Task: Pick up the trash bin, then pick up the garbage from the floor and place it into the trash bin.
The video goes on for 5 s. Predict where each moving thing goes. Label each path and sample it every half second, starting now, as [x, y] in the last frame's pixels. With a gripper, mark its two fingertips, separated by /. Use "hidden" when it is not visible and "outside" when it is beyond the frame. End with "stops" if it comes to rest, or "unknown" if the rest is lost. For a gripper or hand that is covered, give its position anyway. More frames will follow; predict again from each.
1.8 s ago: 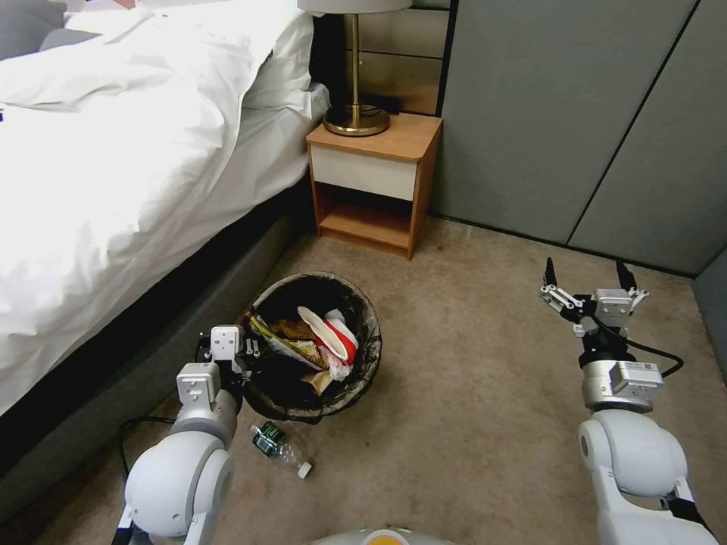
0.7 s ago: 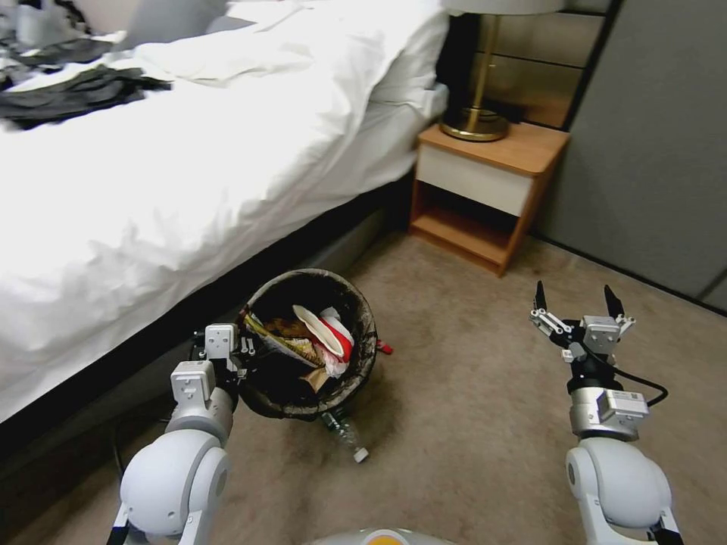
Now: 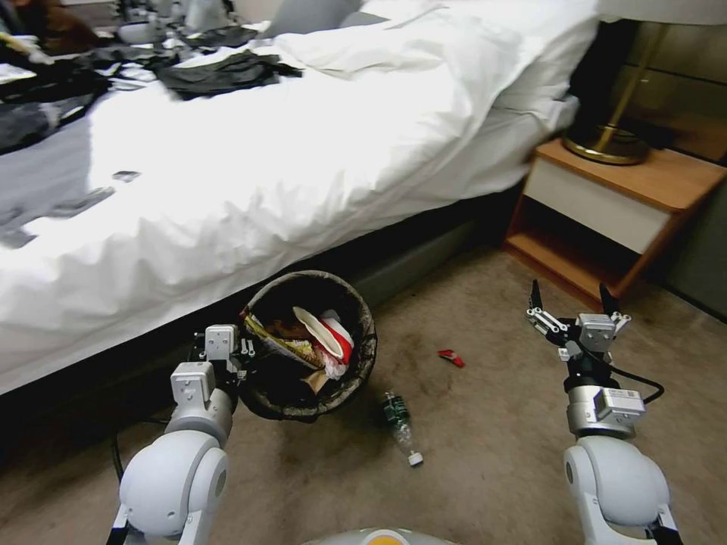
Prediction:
small red wrapper: [452, 358] [475, 366] stops
clear plastic bottle with green label: [401, 428] [418, 430] stops
robot's right gripper: [601, 285]/[536, 282] [595, 293]/[531, 291] [555, 294]/[503, 296] [508, 292]/[468, 297] [483, 319]/[447, 325] [496, 350]/[460, 355] [502, 353]/[466, 357] [494, 347]/[460, 352] [492, 358]/[458, 364] [495, 361]/[461, 366] [485, 365]/[469, 368]

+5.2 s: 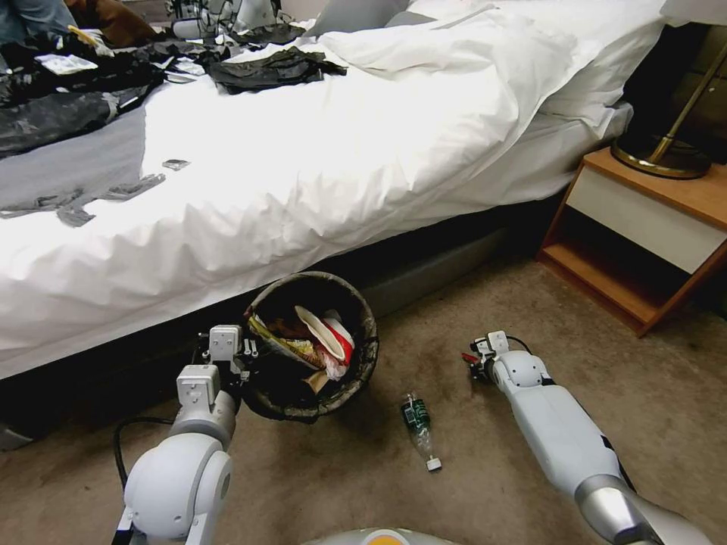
small red wrapper: [475, 361] [481, 358] [484, 303] [429, 228] [302, 225] [258, 282] [287, 292] [294, 294] [306, 333] [322, 353] [325, 351]
robot's right gripper: [481, 367]/[473, 369] [478, 367]/[478, 367] [494, 315]/[494, 315] [423, 215]/[423, 215] [279, 235]/[279, 235] [261, 294]/[261, 295] [289, 304]/[289, 304] [296, 302]/[296, 303] [302, 296]/[281, 309] [318, 287]/[274, 313] [369, 222]/[321, 242]

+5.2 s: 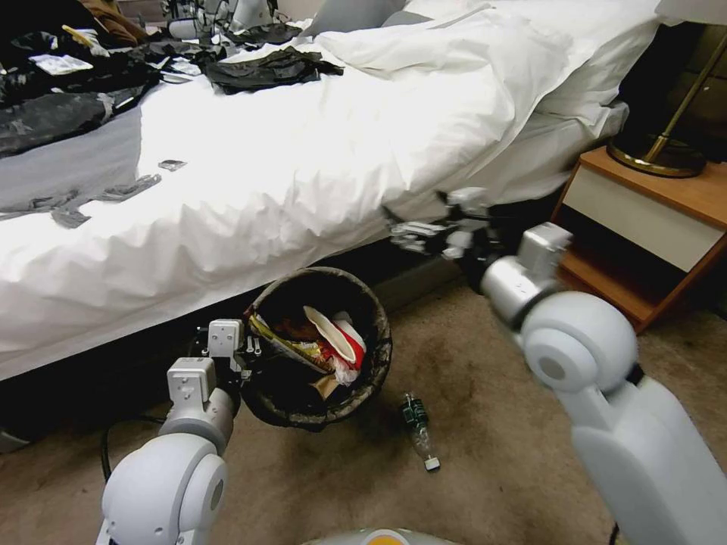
clear plastic bottle with green label: [418, 430] [418, 430] [418, 430] [418, 430] [418, 430] [420, 430] [423, 430] [425, 430] [427, 430] [432, 349] [437, 267]
robot's right gripper: [428, 193]/[376, 208] [568, 257]/[504, 259] [542, 301]/[487, 304] [440, 363]/[402, 364] [436, 396]/[399, 398] [440, 408]/[404, 409] [434, 414]/[398, 418] [431, 414]/[411, 416] [425, 404]/[416, 405] [458, 313]/[448, 313] [426, 240]/[415, 244]

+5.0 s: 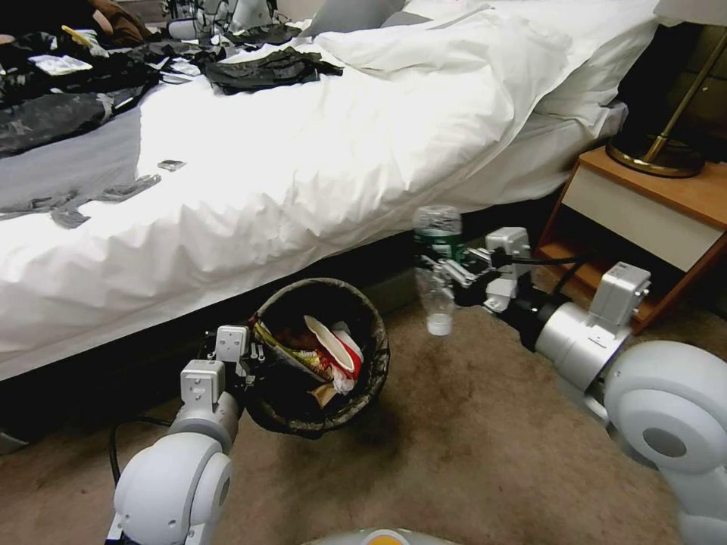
small red wrapper: [324, 361] [321, 361] [321, 361] [320, 362] [318, 362] [318, 361] [315, 357] stops
clear plastic bottle with green label: [437, 267] [353, 283] [327, 309] [319, 330] [309, 358] [304, 370] [302, 367] stops
robot's right gripper: [426, 240]/[415, 244] [337, 260]/[328, 265] [315, 293]/[306, 297] [314, 295]/[294, 305] [335, 285]/[294, 306] [352, 273]/[310, 292] [550, 214]/[489, 220] [681, 259]/[598, 253] [669, 276]/[591, 267] [646, 276]/[572, 269] [638, 280]/[566, 273]

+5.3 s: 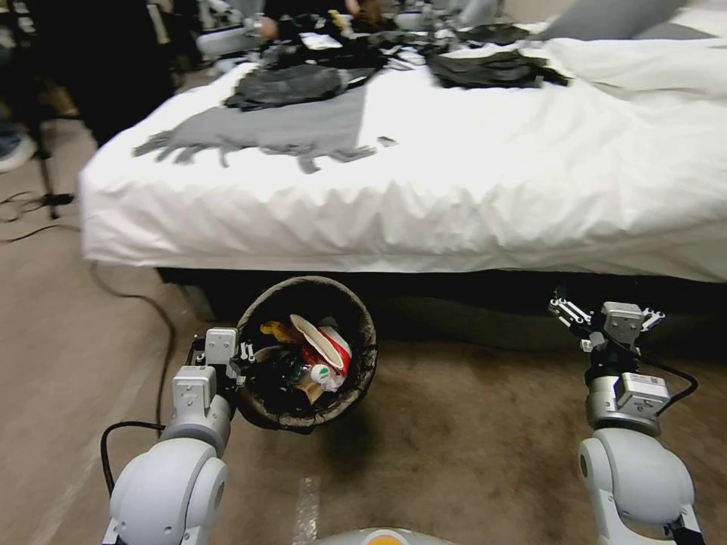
trash bin with black liner: [307, 354] [305, 361] [303, 365] [304, 363] [304, 363] [305, 362] [306, 362] [307, 362] [314, 368] [315, 385] [308, 396]
small red wrapper: [310, 357] [309, 363] [308, 366] [308, 365] [309, 365] [310, 365] [310, 364] [312, 364] [320, 370] [321, 385] [316, 394]
clear plastic bottle with green label: [298, 368] [296, 375] [295, 378] [296, 377] [296, 377] [298, 376] [298, 376] [299, 376] [306, 381] [310, 399] [307, 410]
robot's left gripper: [243, 327]/[243, 327] [242, 331]/[242, 331] [240, 336]/[240, 336] [240, 334]/[241, 334] [241, 334]/[241, 334] [243, 334]/[243, 334] [242, 334]/[242, 334] [243, 334]/[243, 334] [256, 339]/[256, 339] [257, 359]/[257, 359] [253, 375]/[253, 375]
robot's right gripper: [635, 283]/[564, 275] [633, 289]/[562, 281] [632, 293]/[560, 285] [630, 292]/[559, 284] [628, 291]/[557, 284] [628, 292]/[558, 285] [624, 292]/[554, 286] [622, 294]/[553, 287] [615, 296]/[546, 290] stops

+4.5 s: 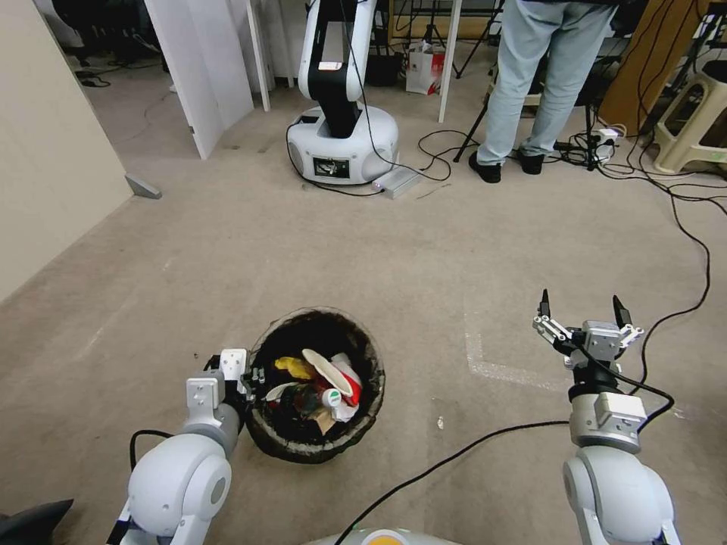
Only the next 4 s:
trash bin with black liner: [315, 385] [308, 396] [304, 410] [312, 383] [311, 374] [315, 375] stops
clear plastic bottle with green label: [310, 399] [307, 410] [298, 417] [308, 392] [313, 361] [317, 366] [319, 374] stops
robot's left gripper: [257, 359]/[257, 359] [253, 375]/[253, 375] [246, 384]/[260, 382] [217, 334]/[262, 329] [190, 291]/[254, 292] [183, 292]/[250, 292] [185, 300]/[250, 302] stops

